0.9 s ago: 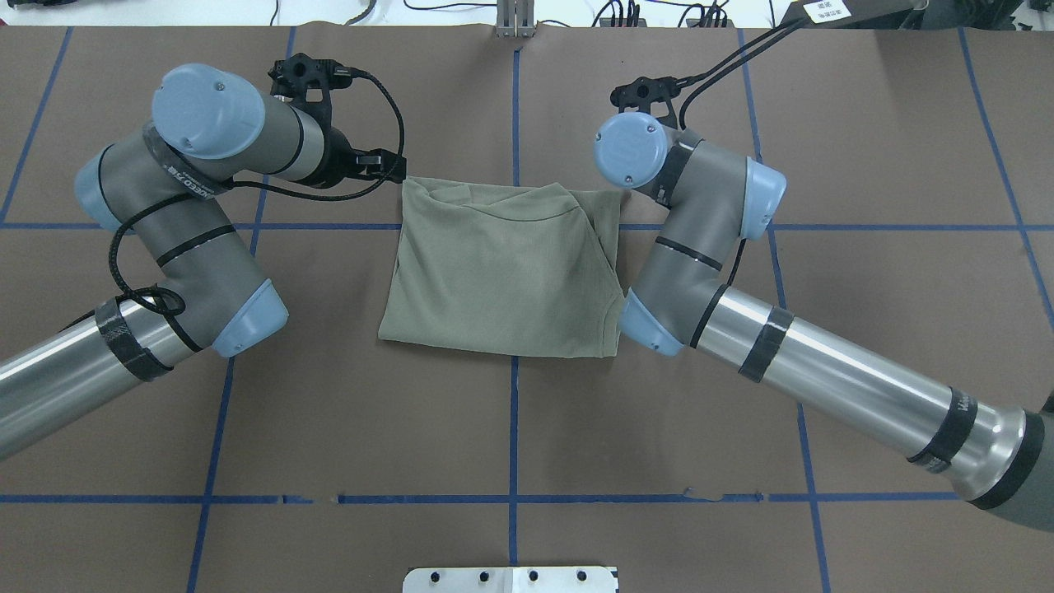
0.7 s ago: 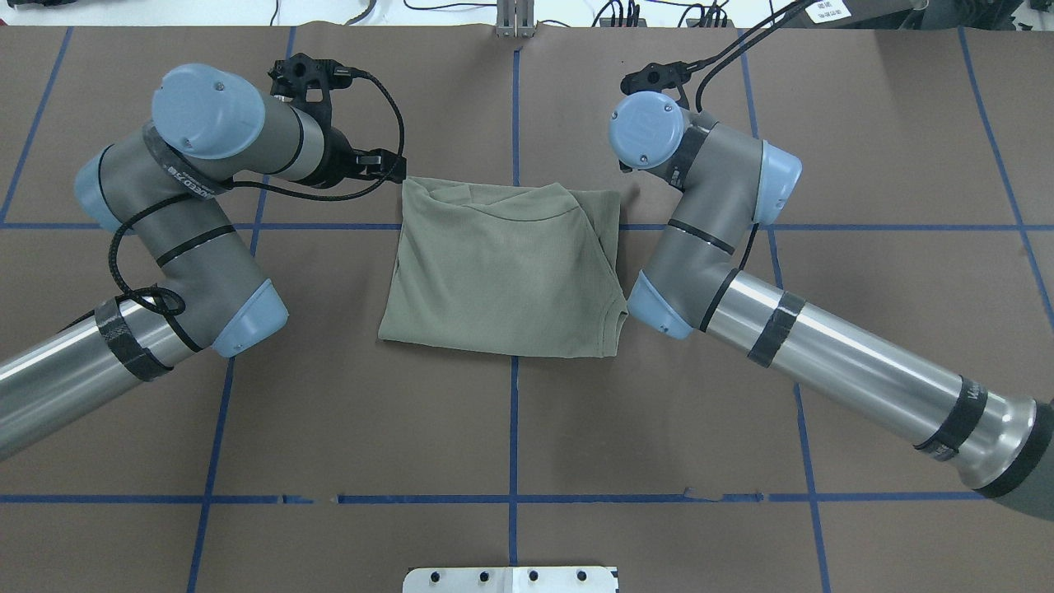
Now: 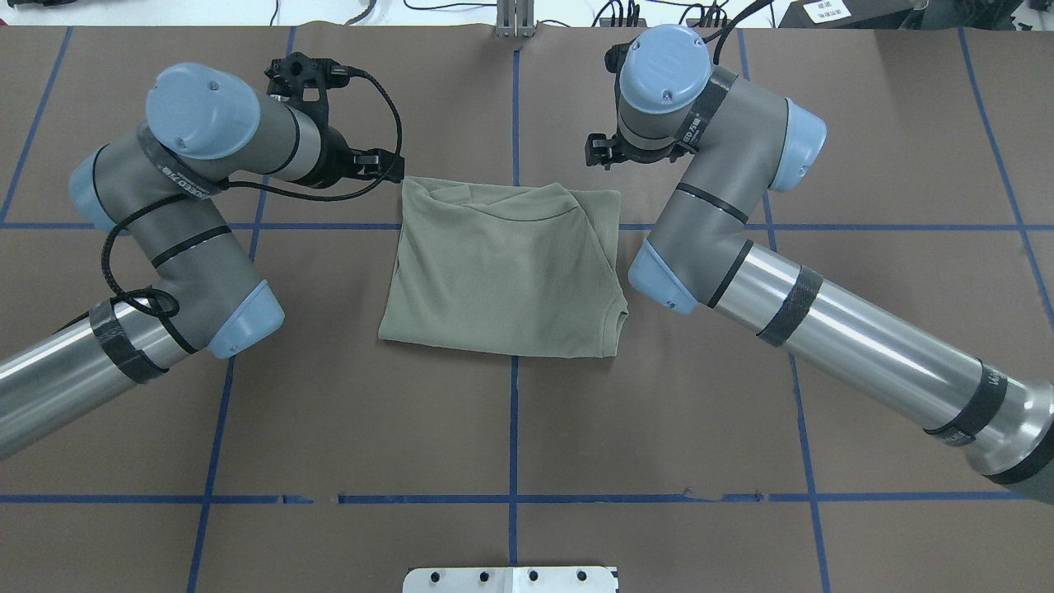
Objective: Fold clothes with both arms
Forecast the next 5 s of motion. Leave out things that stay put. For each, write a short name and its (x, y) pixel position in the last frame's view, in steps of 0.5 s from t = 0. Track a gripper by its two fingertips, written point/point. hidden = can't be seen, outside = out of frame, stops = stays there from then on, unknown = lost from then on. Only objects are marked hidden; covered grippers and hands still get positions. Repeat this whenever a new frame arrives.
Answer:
robot's left gripper: (340, 174)/(397, 175) (263, 174)/(323, 184) (11, 131)/(80, 166) outside outside outside stops
robot's right gripper: (608, 164)/(667, 157) (643, 142)/(706, 142) (846, 111)/(912, 93) outside outside outside outside outside outside stops

